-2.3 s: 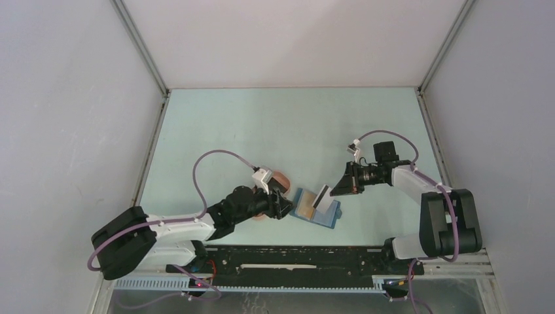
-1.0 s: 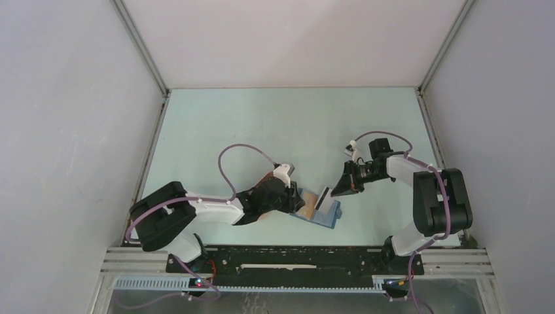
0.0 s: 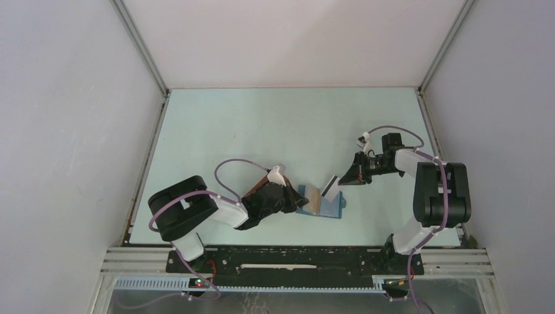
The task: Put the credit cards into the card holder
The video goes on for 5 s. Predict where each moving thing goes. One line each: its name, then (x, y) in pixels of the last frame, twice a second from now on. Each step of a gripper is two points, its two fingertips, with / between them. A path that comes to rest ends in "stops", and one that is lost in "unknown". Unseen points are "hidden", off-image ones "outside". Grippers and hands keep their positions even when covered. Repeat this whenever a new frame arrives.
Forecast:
white card with black stripe: (331, 188) (327, 194) (325, 196) (323, 198) (322, 200) (319, 201) (318, 202) (317, 203) stops
robot's right gripper: (339, 183)/(339, 183) (334, 189)/(334, 189) (332, 190)/(332, 190) (328, 192)/(328, 192) (329, 193)/(329, 193) (325, 195)/(325, 195) (322, 196)/(322, 196) (322, 196)/(322, 196) (321, 197)/(321, 197) stops

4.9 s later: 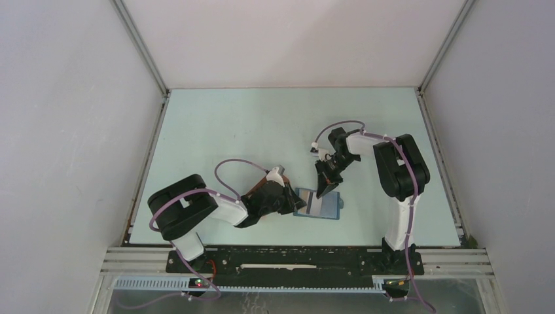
robot's left gripper: (303, 203)/(305, 203) (303, 204)/(306, 203) (305, 203)/(305, 203) (306, 202)/(306, 202) (307, 202)/(307, 202) (307, 202)/(307, 202) (307, 202)/(309, 202) (307, 202)/(310, 202) (307, 202)/(310, 202) (297, 203)/(303, 202) (280, 192)/(291, 193)
robot's right gripper: (317, 197)/(317, 197) (315, 197)/(315, 197) (312, 197)/(317, 196) (316, 190)/(324, 188) (321, 191)/(321, 191) (324, 201)/(324, 201) (321, 201)/(321, 201) (318, 200)/(318, 200) (318, 199)/(318, 199) (321, 193)/(321, 193) (326, 183)/(326, 182)

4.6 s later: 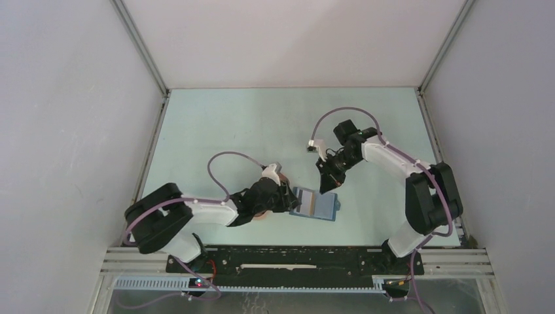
robot's left gripper: (292, 202)/(300, 201) (275, 189)/(288, 192) (251, 180)/(271, 184) (247, 175)/(267, 177) (244, 183)/(265, 181) (246, 176)/(264, 173) (254, 190)/(266, 184) (261, 189)/(268, 184) (262, 193)/(268, 187) stops
robot's right gripper: (321, 192)/(321, 192) (328, 180)/(328, 179) (331, 171)/(336, 158) (325, 172)/(330, 160) (326, 174)/(331, 163) (326, 175)/(331, 163) (322, 178)/(327, 167) stops

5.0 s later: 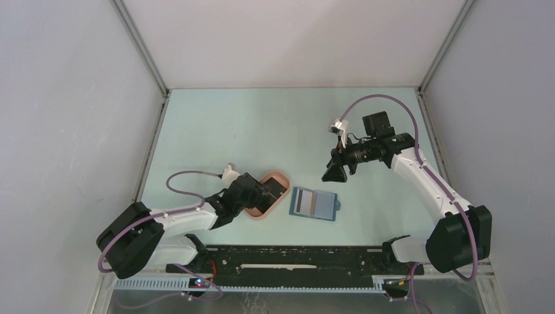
robot's left gripper: (263, 194)/(269, 188) (267, 191)/(272, 186) (268, 190)/(273, 184) (260, 188)/(272, 183) (250, 188)/(263, 185) (243, 193)/(254, 189) (242, 194)/(253, 189) (242, 196)/(253, 192) (244, 198)/(255, 193) (250, 195)/(259, 190) (254, 192)/(259, 185)
robot's right gripper: (322, 179)/(327, 167) (322, 179)/(327, 167) (322, 179)/(327, 167) (315, 181)/(320, 169) (275, 178)/(281, 169) (263, 185)/(271, 176) (262, 194)/(274, 180) (264, 196)/(278, 182) (266, 194)/(275, 184) (268, 192)/(273, 186) (272, 193)/(277, 187)

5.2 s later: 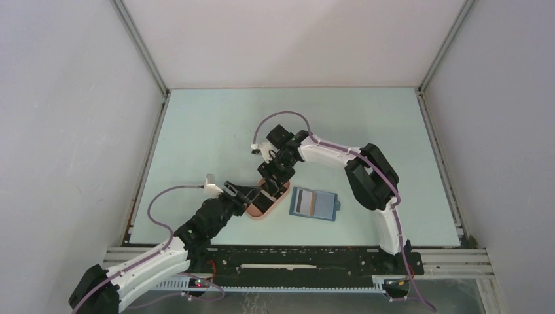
robot's left gripper: (254, 195)/(260, 187) (255, 196)/(259, 189) (253, 200)/(257, 194) (245, 199)/(253, 192) (237, 197)/(247, 192) (238, 196)/(248, 192) (239, 196)/(249, 192) (247, 199)/(256, 194) (248, 196)/(256, 191) (242, 197)/(250, 192) (242, 199)/(250, 194)
robot's right gripper: (271, 195)/(279, 187) (266, 197)/(273, 188) (265, 199)/(273, 191) (264, 199)/(273, 187) (264, 198)/(274, 181) (264, 200)/(274, 183) (264, 200)/(273, 185) (267, 196)/(272, 188) (263, 201)/(273, 185) stops

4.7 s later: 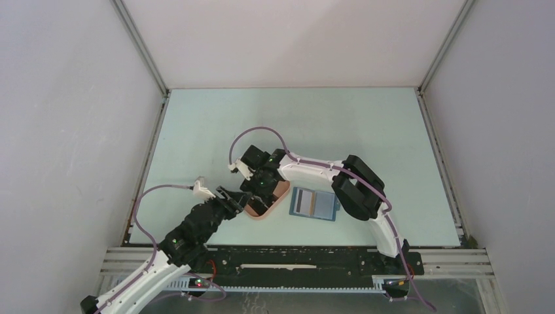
robot's left gripper: (242, 197)/(250, 193) (243, 199)/(251, 194) (247, 199)/(255, 194) (250, 199)/(256, 193) (250, 199)/(255, 191) (253, 198)/(256, 188) (259, 192)/(262, 183) (261, 191)/(261, 189) (262, 191)/(262, 191) (264, 191)/(264, 190) (266, 191)/(268, 187)
robot's right gripper: (261, 203)/(269, 190) (262, 200)/(269, 189) (263, 199)/(269, 190) (264, 197)/(269, 190) (265, 195)/(269, 191) (265, 195)/(268, 193) (265, 196)/(267, 193) (265, 198)/(268, 193) (269, 193)/(274, 185) (288, 170)/(291, 159) (292, 168)/(294, 157)

